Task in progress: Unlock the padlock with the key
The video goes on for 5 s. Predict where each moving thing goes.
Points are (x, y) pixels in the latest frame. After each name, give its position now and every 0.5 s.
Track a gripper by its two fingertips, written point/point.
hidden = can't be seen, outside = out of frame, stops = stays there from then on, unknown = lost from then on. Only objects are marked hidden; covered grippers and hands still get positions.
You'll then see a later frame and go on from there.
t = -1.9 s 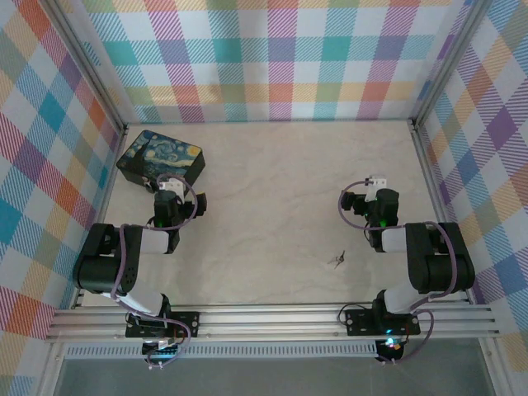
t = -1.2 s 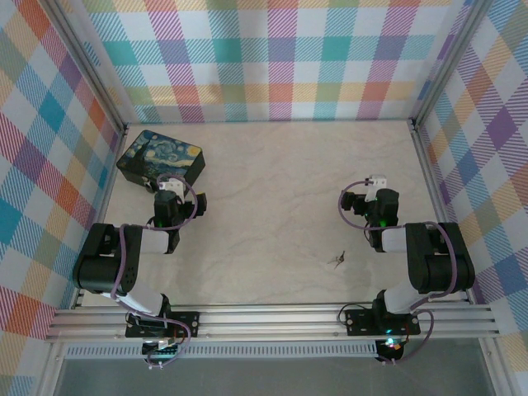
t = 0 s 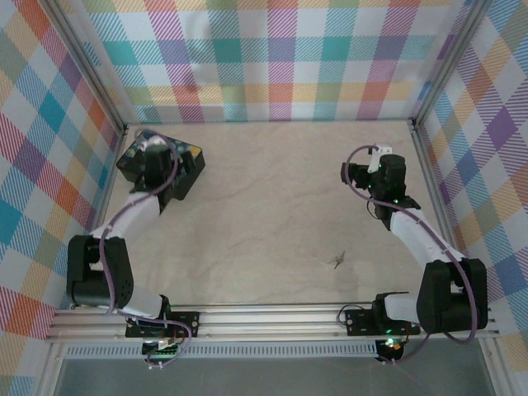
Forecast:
Starry Night tin box: (161, 163) (162, 163) (180, 165) (221, 170) (262, 176) (269, 177) (266, 177) (262, 179) (257, 181) (251, 178) (246, 173)
robot's left gripper: (156, 165)/(183, 156) (155, 185)/(176, 166) (178, 187)/(197, 169) (251, 202)/(271, 185) (227, 179)/(250, 163) (211, 158)/(235, 148) (227, 152)/(248, 144) (215, 187)/(237, 177) (201, 195)/(227, 186) (201, 193)/(227, 185) (217, 203)/(244, 201)
robot's right gripper: (347, 165)/(375, 166) (311, 186)/(337, 181) (302, 189)/(328, 185) (297, 191)/(321, 189) (293, 194)/(310, 201) (286, 185)/(302, 194) (282, 181)/(298, 189) (274, 173)/(291, 179) (285, 174)/(302, 178) (280, 185)/(289, 187) (273, 175)/(286, 175)

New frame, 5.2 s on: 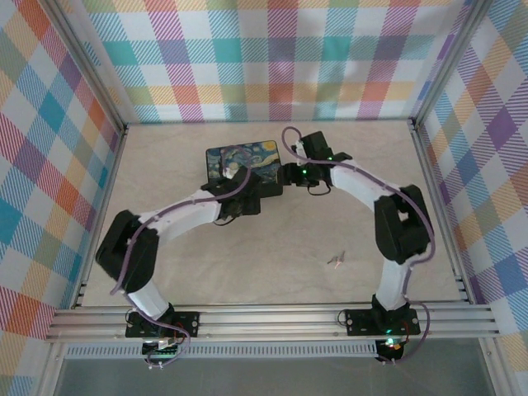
small keys on a ring: (337, 260) (337, 260) (337, 260) hidden (340, 247) hidden (341, 234) (341, 234) (339, 235) (333, 237) (327, 237)
robot's left gripper: (228, 204)/(252, 203) (229, 208)/(255, 207) (223, 207)/(249, 207) (219, 210)/(247, 209) (220, 210)/(247, 209) (219, 208)/(247, 209) (219, 209)/(247, 209) (217, 208)/(246, 208) (216, 211)/(244, 211) (230, 223)/(256, 220) (251, 230)/(273, 224)
robot's right gripper: (280, 179)/(294, 180) (318, 243)/(335, 249) (339, 255)/(350, 260) (335, 251)/(346, 256) (342, 241)/(351, 248) (339, 239)/(347, 245) (336, 219)/(346, 224) (335, 224)/(345, 227) (338, 228)/(343, 229) (332, 228)/(333, 228) (326, 228)/(326, 228)

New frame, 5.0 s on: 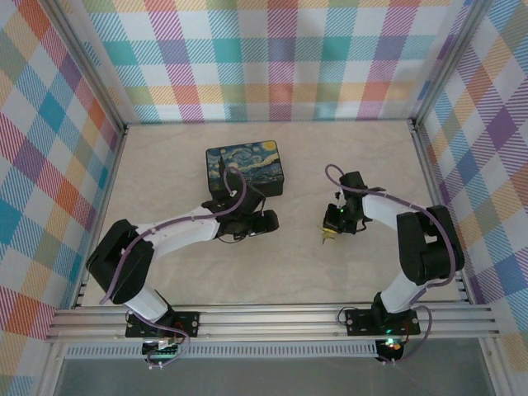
small keys on a ring: (327, 237) (317, 236) (306, 234) (297, 227) (290, 216) (282, 216) (279, 217) (278, 218) (279, 223) (281, 230) (283, 237)
robot's left gripper: (250, 230)/(273, 224) (276, 226)/(293, 220) (282, 229)/(296, 218) (270, 221)/(282, 216) (267, 224)/(278, 227) (273, 220)/(283, 224) (274, 222)/(281, 227) (278, 226)/(278, 226) (277, 234)/(277, 234) (279, 247)/(279, 247) (284, 248)/(284, 248)
robot's right gripper: (326, 228)/(326, 228) (318, 228)/(318, 228) (304, 229)/(304, 229) (299, 224)/(299, 224) (292, 208)/(292, 208) (283, 210)/(283, 211) (277, 211)/(277, 212) (278, 211)/(279, 211) (282, 213)/(285, 215) (286, 224)/(293, 228) (284, 232)/(289, 235)

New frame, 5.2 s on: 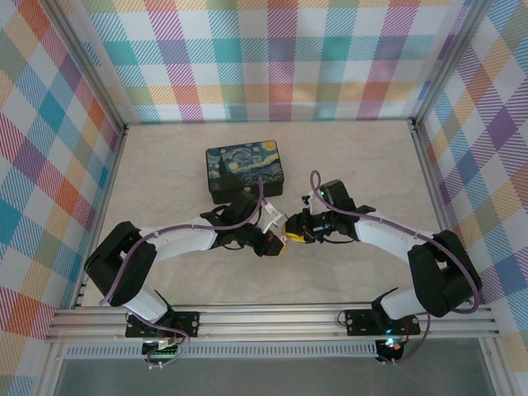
robot's left gripper: (284, 249)/(284, 249) (285, 249)/(285, 249) (285, 249)/(285, 249) (284, 250)/(284, 250) (284, 250)/(284, 250) (284, 250)/(284, 250) (284, 250)/(284, 250) (278, 238)/(282, 242) stops

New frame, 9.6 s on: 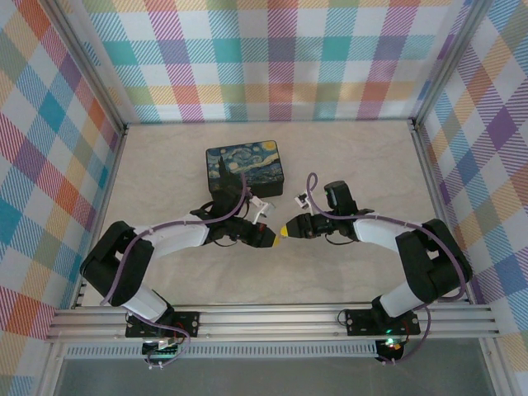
small keys on a ring: (281, 238) (281, 238) (279, 240) (279, 236) (278, 233) (276, 229) (274, 230) (273, 229) (273, 229) (277, 230) (279, 231)
robot's left gripper: (278, 242)/(278, 242) (277, 241)/(277, 241) (276, 242)/(276, 242) (272, 235)/(276, 236) (270, 231)/(276, 231) (271, 229)/(276, 229) (269, 229)/(273, 229) (268, 230)/(272, 230) (270, 231)/(270, 231) (271, 233)/(271, 233) (276, 233)/(276, 233)

